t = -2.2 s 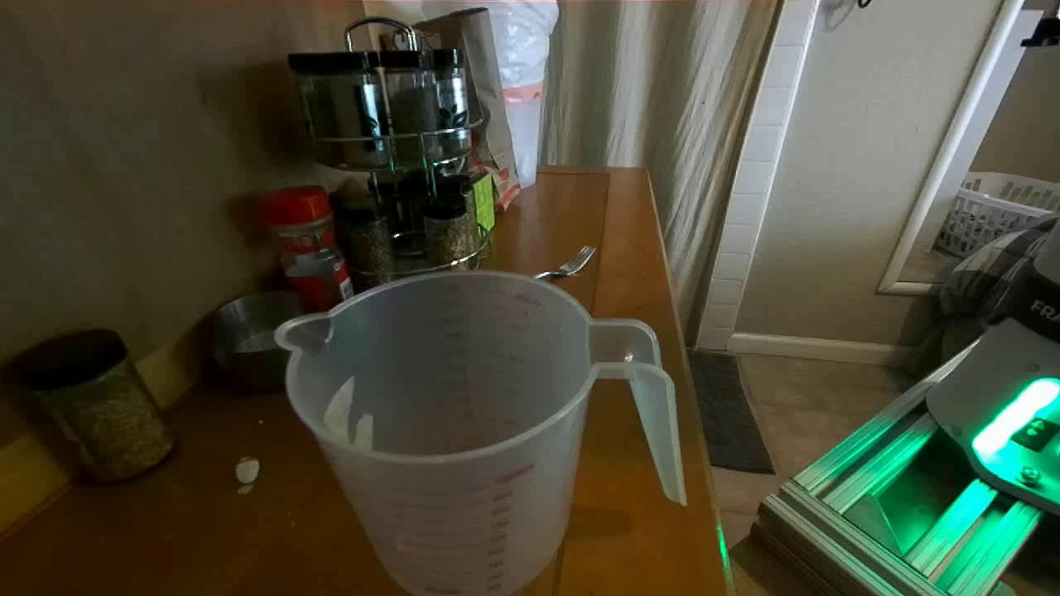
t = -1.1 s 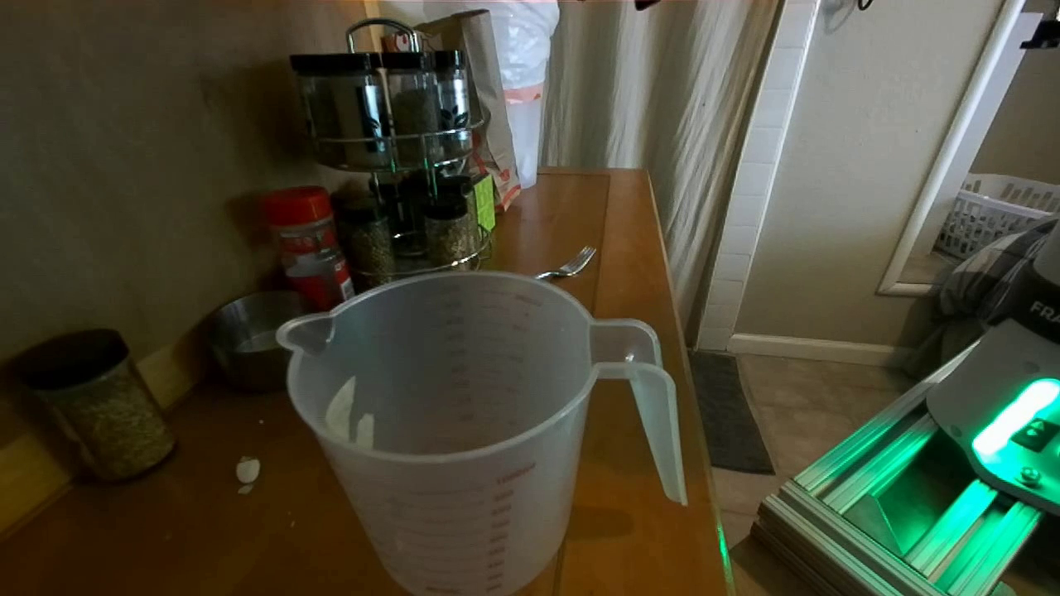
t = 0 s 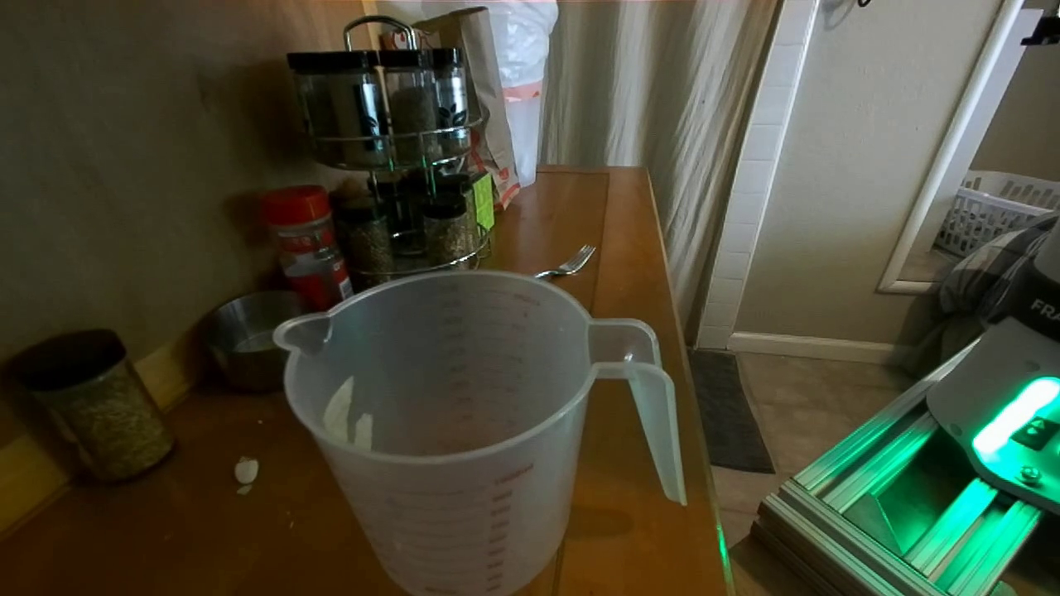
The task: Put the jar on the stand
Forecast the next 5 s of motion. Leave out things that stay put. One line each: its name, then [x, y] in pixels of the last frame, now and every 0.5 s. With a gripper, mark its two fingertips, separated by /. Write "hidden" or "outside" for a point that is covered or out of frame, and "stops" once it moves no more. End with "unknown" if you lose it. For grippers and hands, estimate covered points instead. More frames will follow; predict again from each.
black robot gripper: outside [252, 71]/[116, 67] [167, 177]/[8, 214] [144, 218]/[0, 270] [146, 241]/[0, 318] [171, 267]/[4, 359] [161, 285]/[6, 375] [150, 304]/[0, 395] [151, 316]/[6, 401] [136, 324]/[23, 398] [120, 332]/[39, 395]

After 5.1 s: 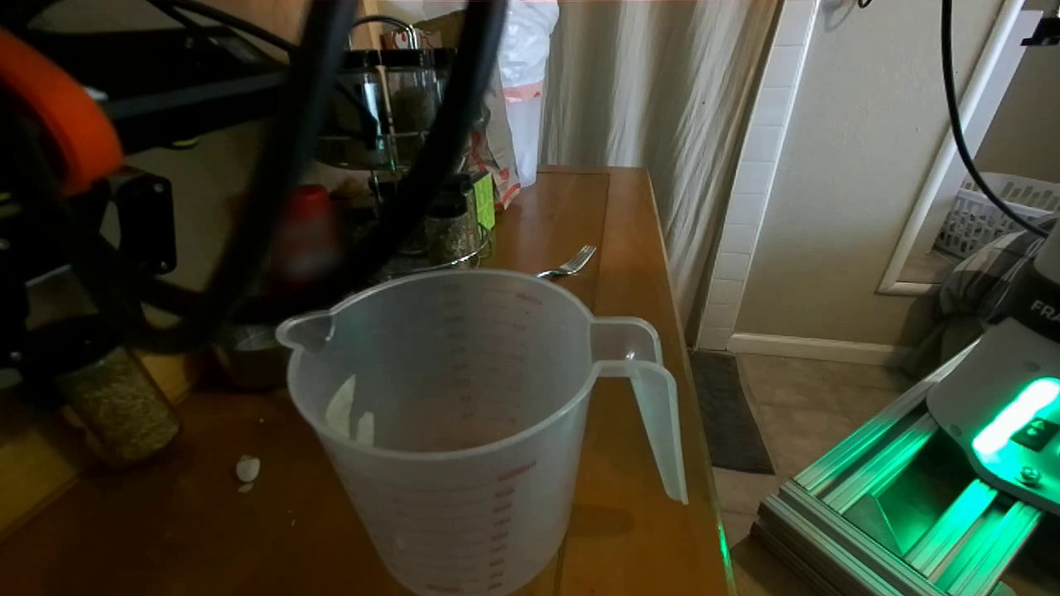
glass spice jar with black lid: [103, 392] [46, 314] [46, 86] hidden hidden hidden hidden hidden hidden hidden hidden
black robot gripper: [116, 334]/[43, 394] [70, 275]/[0, 318] outside outside outside outside outside outside outside outside outside

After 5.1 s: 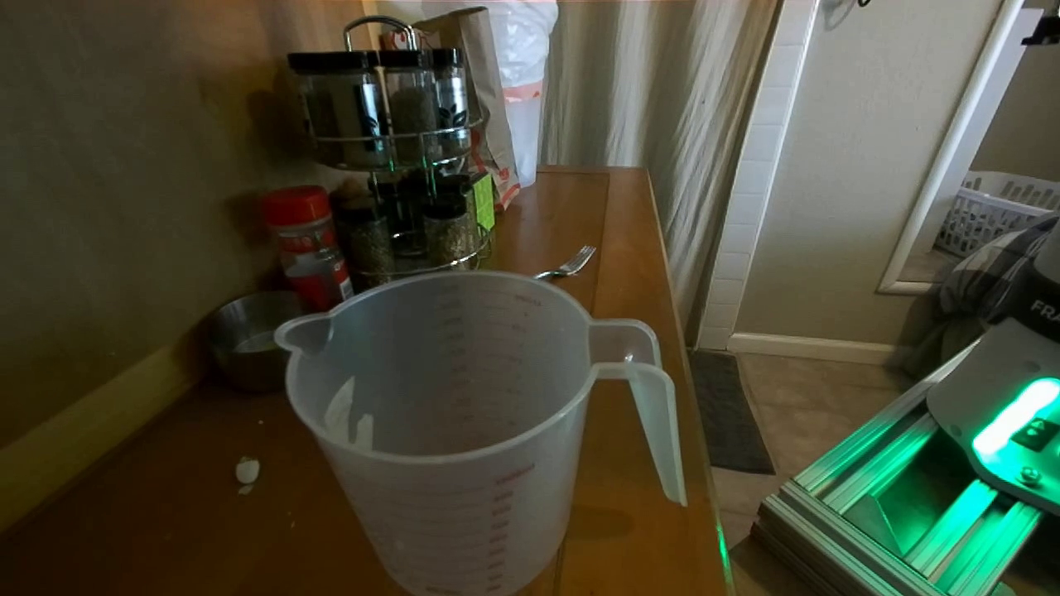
glass spice jar with black lid: hidden hidden hidden hidden [503, 5] [478, 35] [452, 65] [427, 93] hidden hidden hidden

